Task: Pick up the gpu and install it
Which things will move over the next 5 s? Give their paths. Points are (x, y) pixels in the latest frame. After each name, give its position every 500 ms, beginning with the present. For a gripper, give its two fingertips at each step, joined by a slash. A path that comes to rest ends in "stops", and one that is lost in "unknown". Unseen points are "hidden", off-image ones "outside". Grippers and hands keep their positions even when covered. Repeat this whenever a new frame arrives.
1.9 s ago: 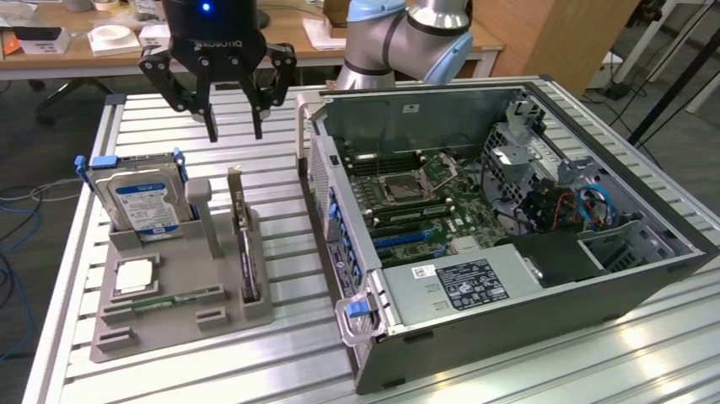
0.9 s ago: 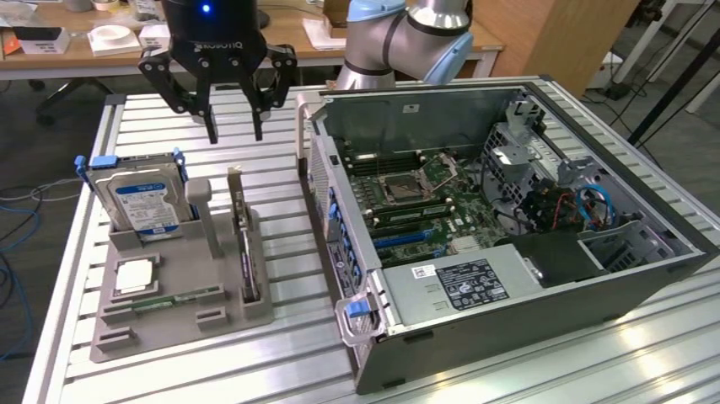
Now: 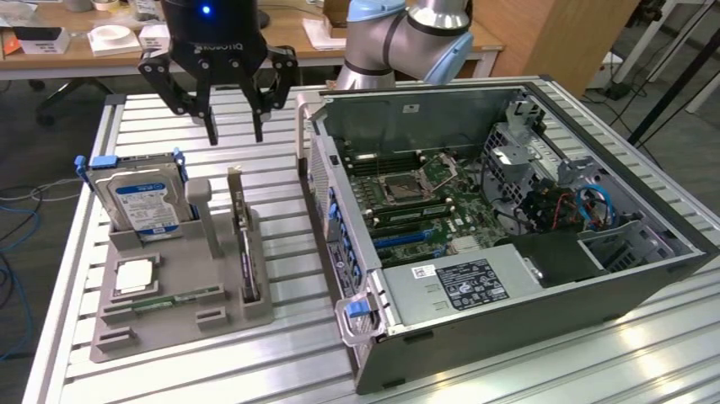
gripper: (257, 139)/(217, 142) (258, 140)/(217, 143) (258, 141)/(217, 144) (258, 142)/(217, 145) (258, 143)/(217, 146) (258, 144)/(217, 146) (258, 144)/(217, 147) (258, 145)/(217, 148) (259, 148)/(218, 151) (259, 152)/(218, 155) (259, 157)/(218, 160)

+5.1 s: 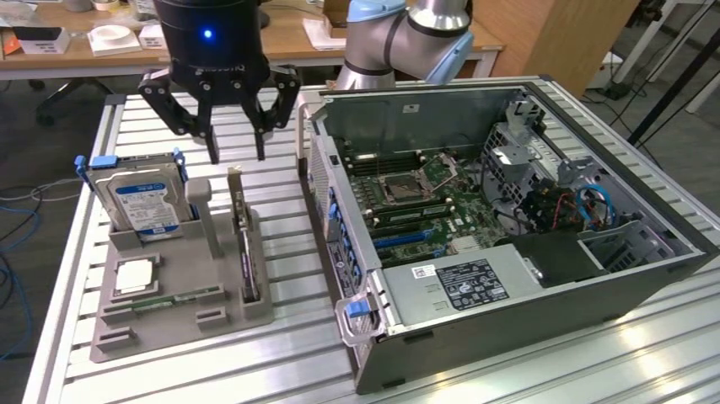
gripper: (259, 157)/(218, 160) (259, 161)/(217, 164) (258, 164)/(216, 167) (257, 166)/(215, 170) (255, 169)/(213, 172) (253, 171)/(212, 174) (251, 173)/(209, 177) (248, 176)/(207, 179) (246, 178)/(205, 182) (243, 180)/(202, 184) (241, 182)/(200, 186)

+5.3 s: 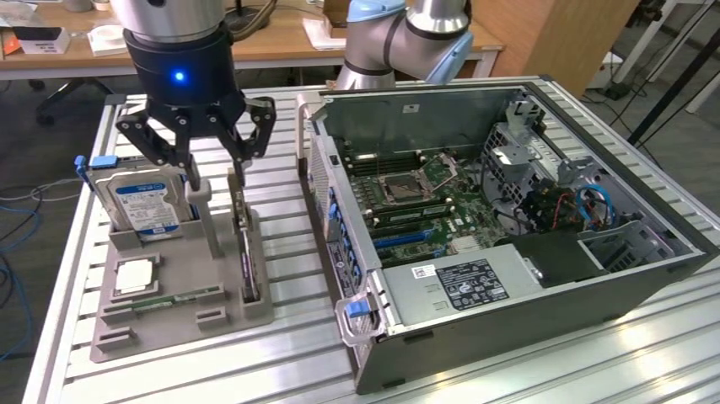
gripper: (240, 184)/(199, 187) (238, 185)/(197, 189) (238, 187)/(197, 190) (239, 190)/(198, 194) (242, 194)/(202, 198) (249, 197)/(209, 201) (251, 202)/(212, 206) (253, 210)/(214, 214) (254, 217)/(216, 221) (255, 223)/(217, 227) (258, 228)/(221, 232)

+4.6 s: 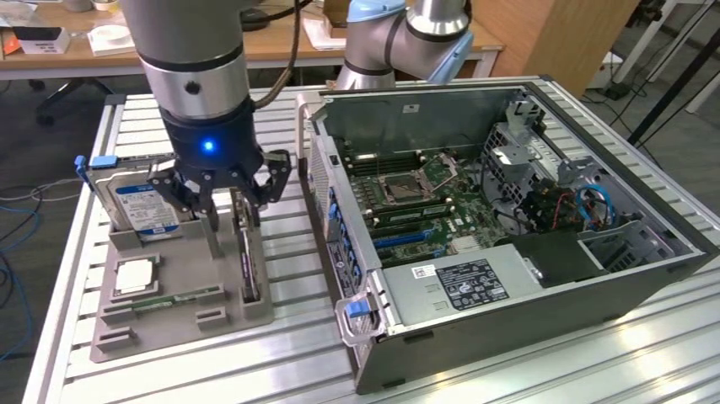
gripper: (255, 224)/(218, 228) (258, 229)/(221, 233) (259, 234)/(222, 238) (260, 239)/(224, 243) (260, 243)/(225, 247) (261, 246)/(226, 250) (261, 249)/(227, 253) (261, 251)/(227, 255) (261, 251)/(227, 255) (256, 252)/(233, 255) (256, 252)/(233, 255)

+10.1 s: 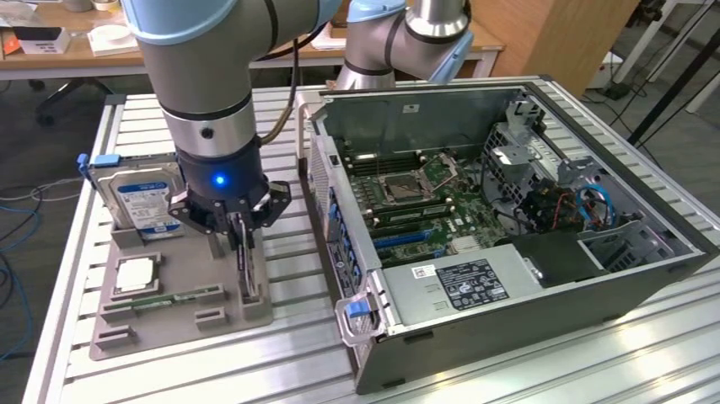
graphics card: (242, 239) (242, 237) (241, 236) (241, 234) (241, 233) (241, 232) (241, 232) (240, 231) (240, 229) (239, 226) (238, 223)
gripper: (250, 245)/(236, 247) (250, 245)/(236, 246) (250, 245)/(236, 246) (249, 242)/(236, 243) (249, 240)/(235, 241) (249, 239)/(235, 241) (249, 239)/(235, 241) (248, 239)/(235, 240) (248, 236)/(235, 238) stops

